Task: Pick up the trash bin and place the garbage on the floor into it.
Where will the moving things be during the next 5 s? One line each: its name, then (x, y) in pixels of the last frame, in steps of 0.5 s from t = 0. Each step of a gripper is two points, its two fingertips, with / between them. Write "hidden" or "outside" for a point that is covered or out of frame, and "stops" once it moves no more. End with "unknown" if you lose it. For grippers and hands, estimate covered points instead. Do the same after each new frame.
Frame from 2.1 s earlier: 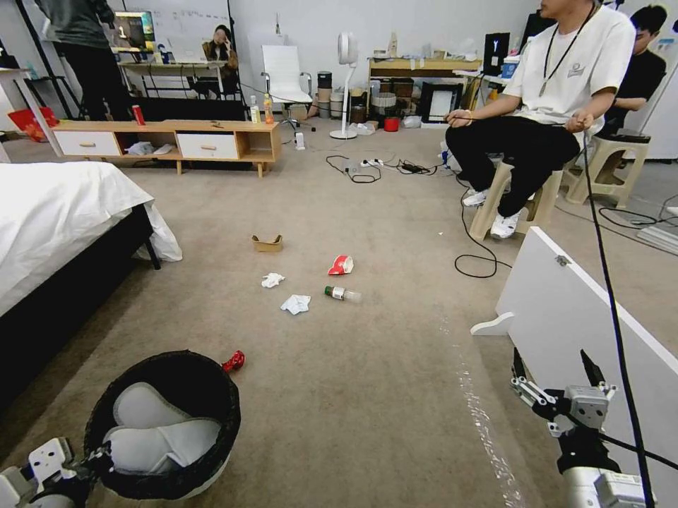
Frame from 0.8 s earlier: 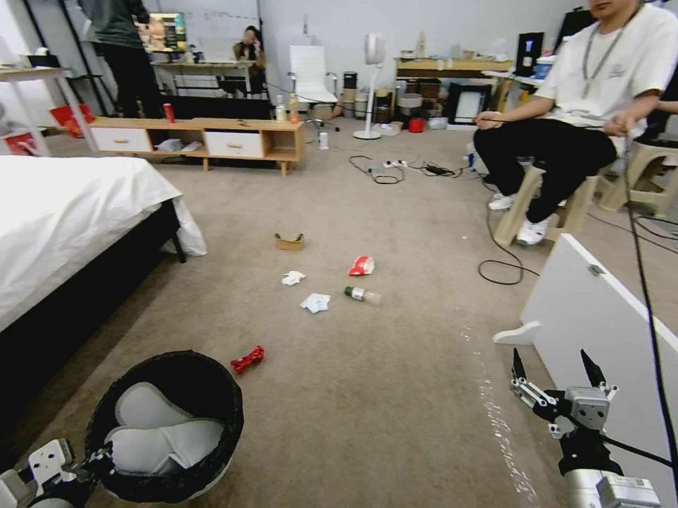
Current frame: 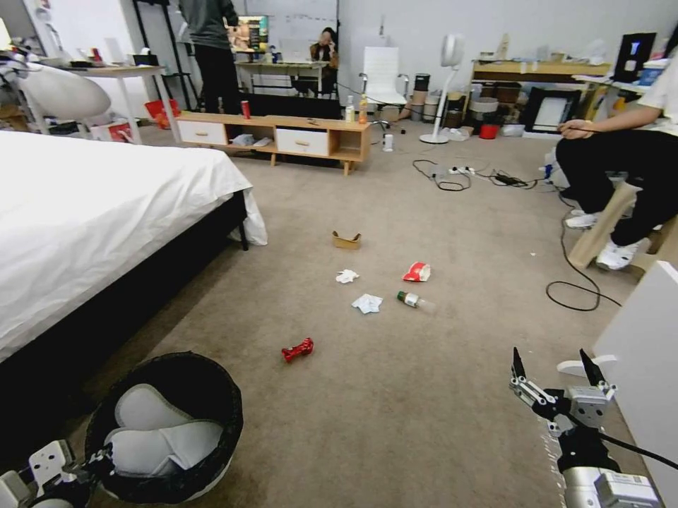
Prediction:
black-lined trash bin: (164, 428) (166, 428) (166, 429) (167, 430) (168, 431) (167, 431) (168, 432) (169, 433) (173, 437) (175, 441) (171, 443)
crushed red can: (297, 349) (303, 349) (309, 348) (320, 349) (321, 364) (319, 409) (319, 432) (319, 451) stops
plastic bottle with green cap: (415, 302) (422, 303) (430, 305) (442, 308) (449, 319) (461, 350) (469, 366) (476, 379) stops
robot's left gripper: (107, 450)/(108, 449) (109, 449)/(110, 448) (109, 450)/(111, 449) (108, 450)/(110, 449) (110, 450)/(112, 449) (110, 451)/(111, 450) (110, 452)/(111, 451) (112, 452)/(114, 451) (120, 455)/(122, 454) (113, 466)/(115, 465) (104, 472)/(106, 471)
robot's right gripper: (582, 357)/(516, 353) (582, 356)/(516, 353) (583, 356)/(517, 352) (590, 355)/(523, 351) (592, 356)/(524, 353) (592, 357)/(524, 354) (589, 356)/(521, 353) (586, 354)/(520, 353) (528, 365)/(476, 366) (475, 385)/(436, 399) (451, 396)/(417, 417)

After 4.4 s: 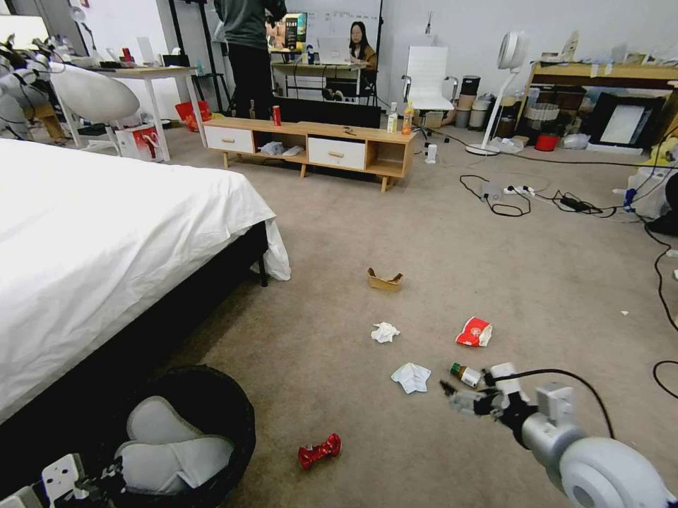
black-lined trash bin: (176, 440) (171, 443) (167, 445) (163, 447) (159, 446) (154, 446) (153, 446) (152, 447) (151, 451) stops
robot's left gripper: (114, 465)/(116, 464) (104, 472)/(106, 471) (104, 471)/(105, 470) (99, 473)/(101, 472) (95, 473)/(96, 471) (89, 472)/(91, 471) (88, 472)/(90, 471) (86, 475)/(88, 474) (85, 480)/(87, 479) stops
robot's right gripper: (478, 381)/(438, 393) (457, 396)/(422, 416) (413, 394)/(383, 419) (391, 410)/(364, 440) (373, 403)/(348, 434) (343, 412)/(321, 446) (330, 425)/(308, 460) (328, 429)/(307, 464) (325, 432)/(304, 467) (335, 439)/(315, 472) (330, 445)/(318, 465)

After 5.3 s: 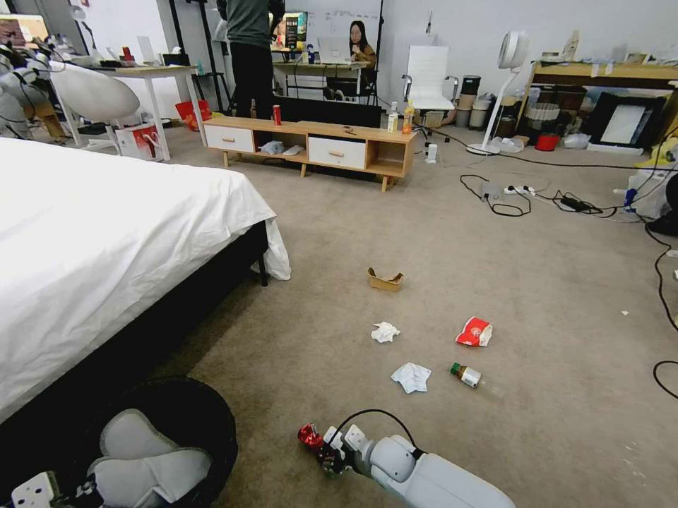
black-lined trash bin: (154, 454) (160, 449) (175, 438) (185, 435) (194, 431) (198, 430) (198, 430) (199, 431) (199, 432) stops
crushed red can: (316, 443) (320, 439) (338, 363) (287, 356) (236, 350) (222, 367) (223, 387) (227, 419) (235, 457) (234, 462) (234, 467)
robot's left gripper: (88, 481)/(90, 480) (95, 475)/(97, 474) (116, 459)/(118, 458) (136, 450)/(137, 450) (140, 446)/(142, 445) (140, 444)/(142, 443) (140, 446)/(142, 445) (141, 445)/(142, 444) (142, 445)/(144, 444) (138, 449)/(139, 448) (135, 448)/(137, 447)
robot's right gripper: (331, 443)/(320, 460) (334, 437)/(322, 453) (352, 359)/(337, 373) (315, 306)/(296, 321) (239, 337)/(217, 358) (237, 380)/(217, 403) (243, 396)/(224, 418) (225, 396)/(203, 421) (247, 393)/(210, 438) (298, 282)/(257, 311) (441, 226)/(397, 235)

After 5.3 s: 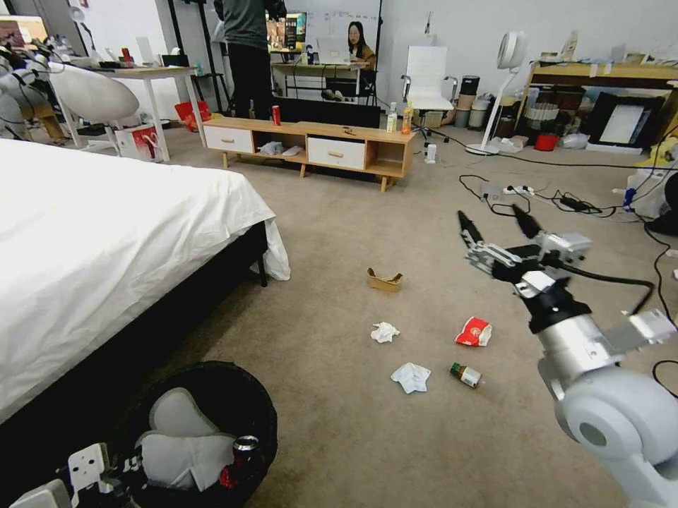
black-lined trash bin: (198, 438) (196, 440) (210, 436) (215, 434) (214, 435) (209, 435) (196, 436) stops
crushed red can: (233, 470) (229, 474) (240, 469) (247, 467) (246, 468) (242, 468) (229, 469) stops
plastic bottle with green cap: (476, 379) (476, 379) (476, 379) (472, 378) (437, 367) (396, 357) (397, 363) (404, 390) (407, 406) (409, 409) (414, 410)
robot's left gripper: (134, 455)/(135, 454) (130, 455)/(132, 455) (141, 449)/(143, 448) (153, 444)/(155, 443) (153, 445)/(155, 445) (145, 447)/(147, 447) (132, 449)/(134, 449) stops
robot's right gripper: (525, 213)/(468, 220) (541, 277)/(479, 280) (536, 309)/(474, 308) (542, 314)/(478, 312) (545, 313)/(481, 312) (542, 313)/(478, 313) (527, 315)/(466, 317) stops

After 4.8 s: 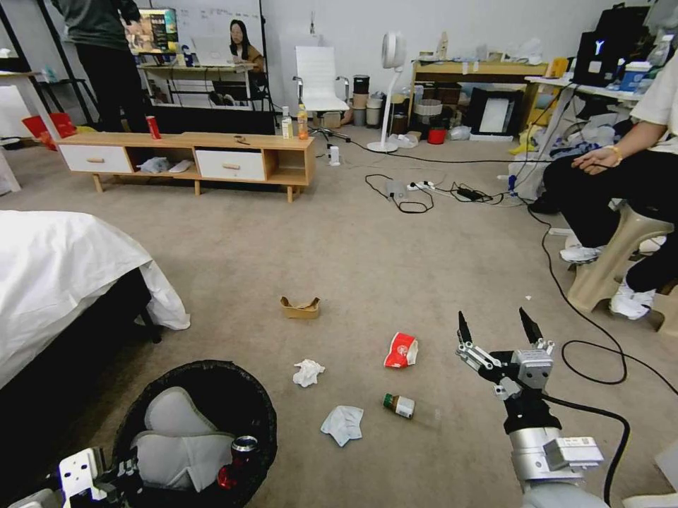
black-lined trash bin: (195, 437) (194, 438) (193, 438) (193, 437) (194, 438) (190, 438) (190, 439) (193, 440) (194, 443) (192, 446) (187, 449)
crushed red can: (230, 472) (229, 473) (228, 473) (228, 472) (228, 473) (223, 474) (223, 475) (227, 475) (227, 478) (225, 480) (221, 484)
plastic bottle with green cap: (411, 409) (418, 411) (423, 414) (430, 439) stops
robot's left gripper: (131, 454)/(133, 453) (131, 454)/(132, 453) (129, 454)/(131, 453) (129, 453)/(131, 452) (130, 454)/(132, 453) (124, 456)/(126, 455) (128, 455)/(130, 454) (132, 456)/(134, 455) (133, 460)/(135, 459) (128, 463)/(130, 462) (124, 467)/(126, 466)
robot's right gripper: (522, 315)/(462, 317) (522, 315)/(462, 317) (523, 317)/(463, 319) (523, 316)/(463, 318) (522, 315)/(461, 318) (507, 326)/(455, 332) (488, 370)/(445, 379) (495, 408)/(457, 422) (463, 426)/(432, 448) (461, 430)/(432, 452) (449, 428)/(421, 450)

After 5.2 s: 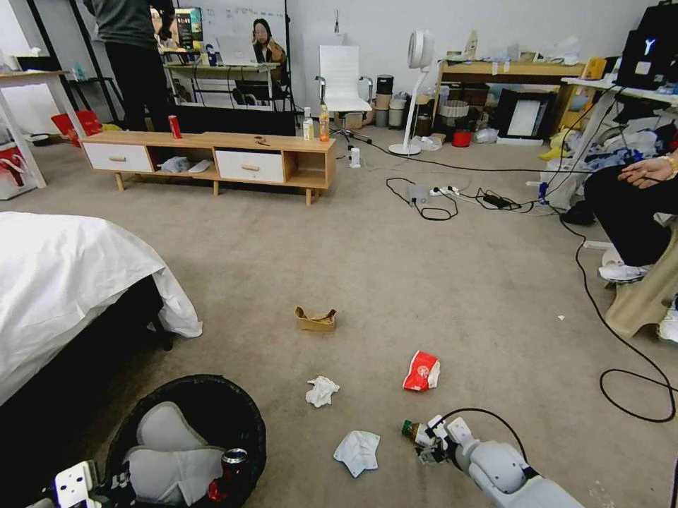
black-lined trash bin: (185, 450) (183, 452) (185, 450) (192, 447) (195, 429) (198, 412) (188, 407) (185, 405) (183, 403) (188, 404) (193, 406)
crushed red can: (219, 486) (217, 488) (219, 486) (225, 482) (230, 459) (235, 436) (228, 431) (227, 429) (226, 428) (230, 429) (234, 431)
plastic bottle with green cap: (430, 439) (427, 438) (428, 440) (439, 431) (396, 354) (353, 278) (221, 285) (147, 334) (156, 360) (172, 372) (193, 392)
robot's left gripper: (123, 469)/(125, 468) (120, 471)/(122, 470) (123, 469)/(125, 468) (127, 466)/(129, 465) (140, 447)/(141, 446) (138, 422)/(140, 421) (128, 417)/(129, 416) (124, 414)/(126, 413) (126, 412)/(127, 411) (130, 413)/(132, 412) (134, 414)/(135, 413)
robot's right gripper: (445, 430)/(418, 452) (440, 437)/(414, 457) (442, 443)/(428, 454) (448, 440)/(441, 446) (426, 356)/(417, 361) (357, 282)/(346, 288) (231, 294)/(218, 303) (159, 346)/(144, 358) (171, 369)/(158, 381) (180, 379)/(167, 391) (207, 379)/(184, 402)

